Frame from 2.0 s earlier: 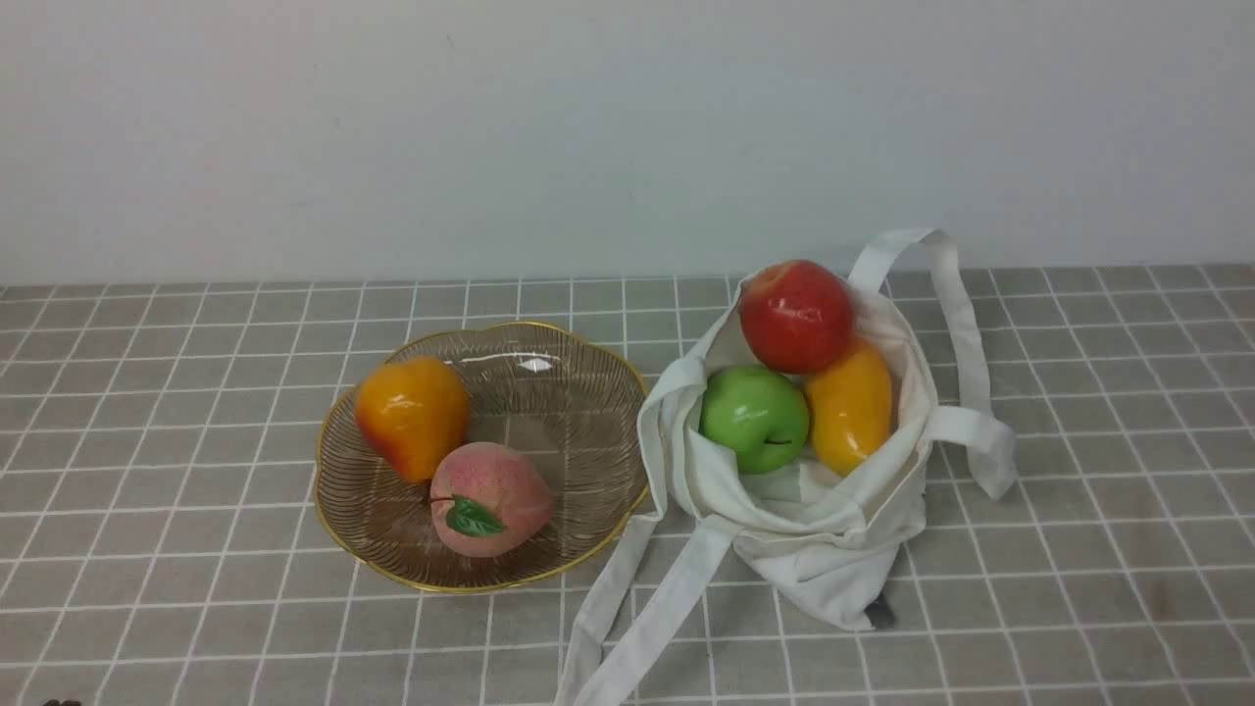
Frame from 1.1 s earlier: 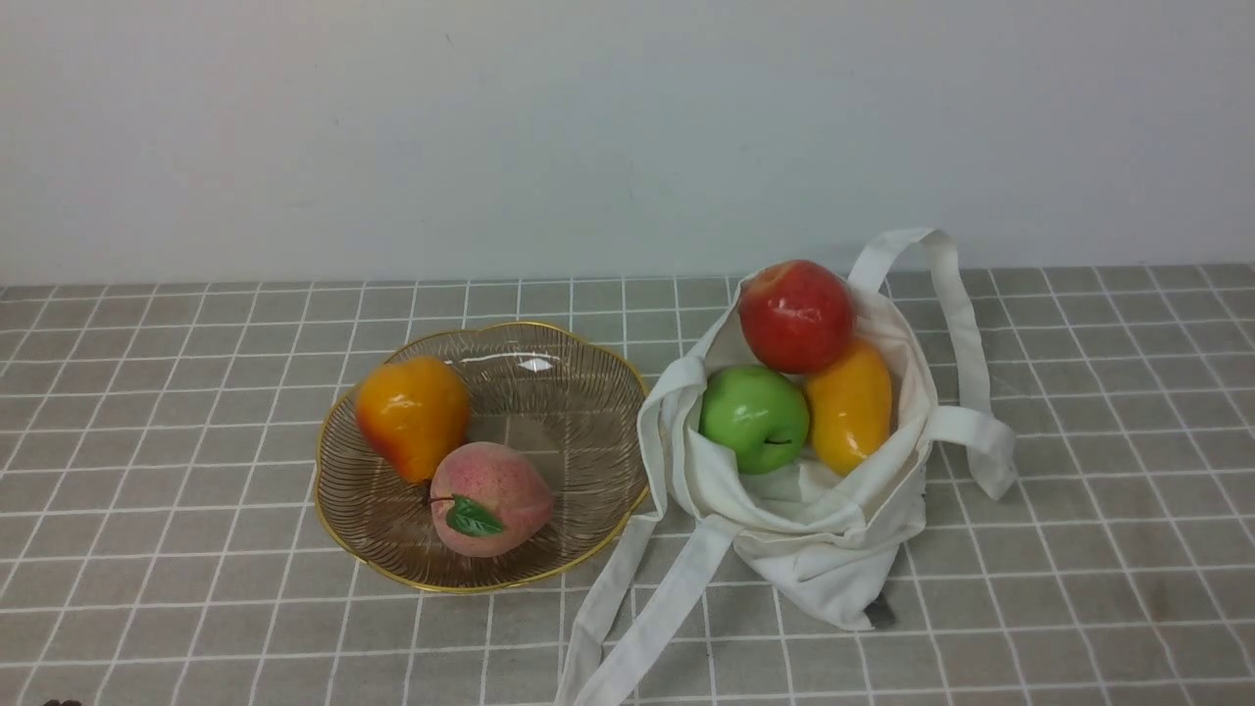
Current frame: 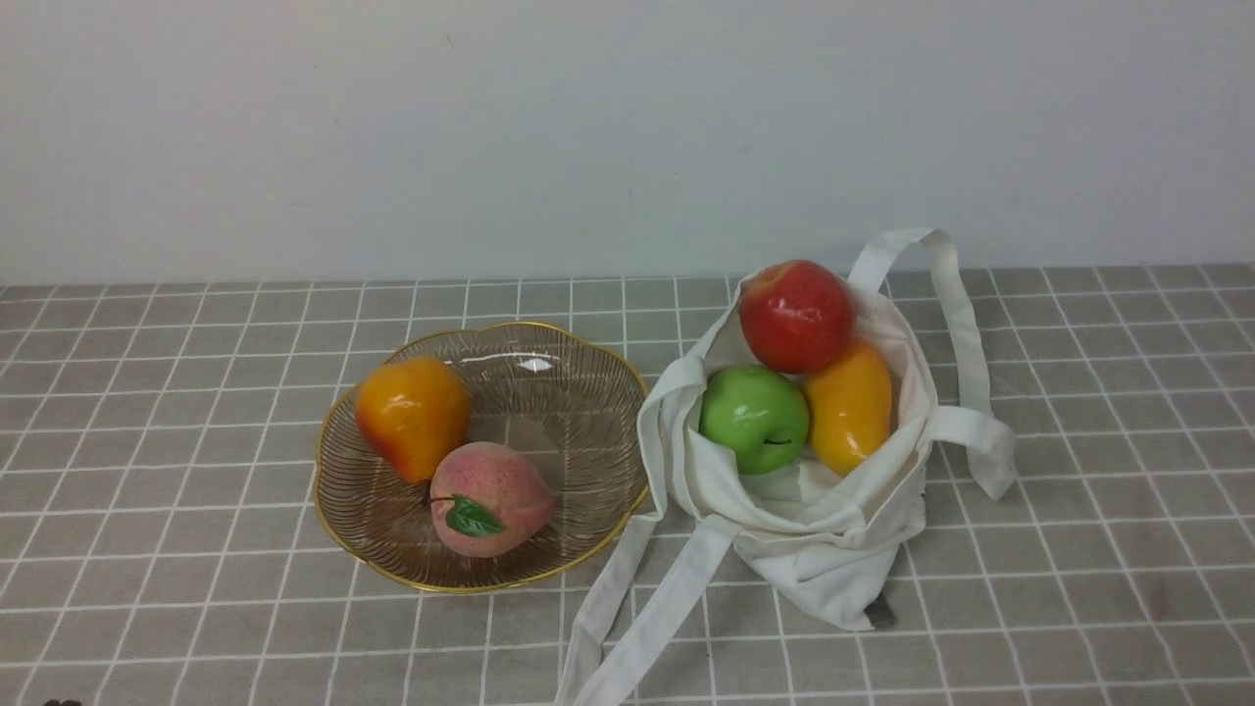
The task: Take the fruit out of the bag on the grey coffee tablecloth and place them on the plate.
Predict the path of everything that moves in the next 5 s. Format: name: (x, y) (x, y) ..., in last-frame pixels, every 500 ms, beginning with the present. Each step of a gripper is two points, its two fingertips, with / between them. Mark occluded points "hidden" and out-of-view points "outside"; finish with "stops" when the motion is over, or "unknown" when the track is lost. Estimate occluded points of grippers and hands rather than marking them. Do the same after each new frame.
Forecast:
robot's right gripper: outside outside outside (1251, 605)/(1251, 605) (945, 403)/(973, 402) (780, 314)/(872, 297) (766, 322)/(851, 296) (765, 317)/(851, 290) (764, 348)/(844, 321) (776, 351)/(847, 323) (796, 329)/(873, 302)

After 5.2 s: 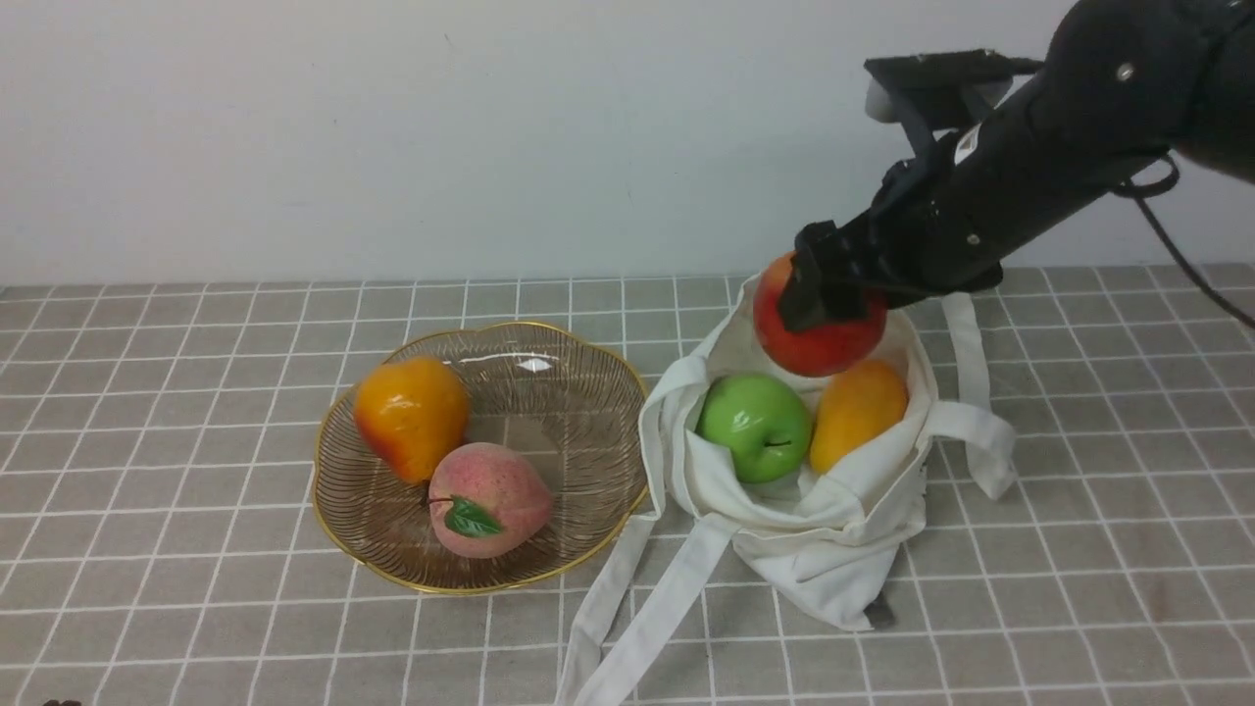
red apple: (818, 314) (713, 370) (609, 427) (566, 450) stops
pink peach with green leaf: (490, 498) (478, 506) (466, 513) stops
robot's right gripper: (797, 315)/(878, 295) (534, 406)/(602, 371) (525, 421)/(603, 390) (591, 376)/(654, 349) (932, 408)/(933, 408) (1114, 509)/(1114, 509) (1114, 503)/(1114, 503) (1114, 501)/(1114, 501) outside outside outside

